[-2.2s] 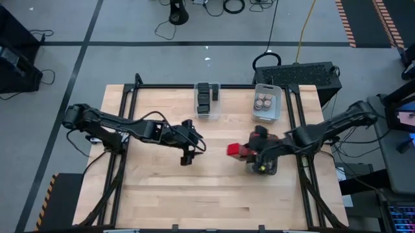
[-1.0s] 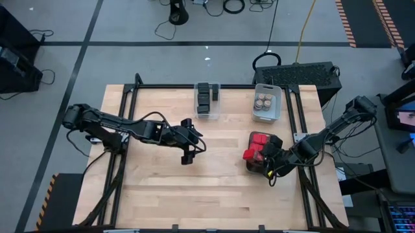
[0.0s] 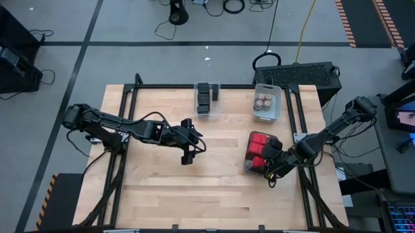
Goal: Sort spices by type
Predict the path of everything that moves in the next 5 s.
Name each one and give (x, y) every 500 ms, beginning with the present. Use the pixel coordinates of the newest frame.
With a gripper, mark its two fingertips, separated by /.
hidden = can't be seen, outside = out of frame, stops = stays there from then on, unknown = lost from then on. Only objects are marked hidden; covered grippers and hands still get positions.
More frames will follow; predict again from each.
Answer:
robot's left gripper: (203, 135)/(204, 151) (203, 135)/(204, 151) (203, 136)/(203, 151) (202, 136)/(203, 151) (202, 136)/(203, 151) (203, 136)/(203, 151) (205, 140)/(205, 157) (192, 140)/(193, 157) (179, 130)/(182, 146) (179, 131)/(181, 147) (167, 126)/(170, 141)
robot's right gripper: (256, 166)/(258, 157) (263, 163)/(266, 154) (269, 164)/(270, 163) (270, 166)/(270, 166) (266, 163)/(266, 163) (264, 163)/(264, 163) (249, 169)/(249, 169) (246, 171)/(246, 171) (242, 165)/(242, 165) (242, 154)/(242, 154) (250, 141)/(250, 141)

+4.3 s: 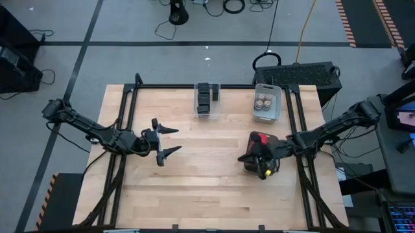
robot's left gripper: (179, 130)/(182, 146) (172, 128)/(175, 143) (165, 126)/(168, 140) (165, 125)/(168, 138) (166, 129)/(169, 141) (167, 124)/(170, 137) (167, 122)/(169, 134) (163, 117)/(167, 128) stops
robot's right gripper: (238, 161)/(238, 161) (247, 149)/(247, 149) (253, 137)/(253, 137) stops

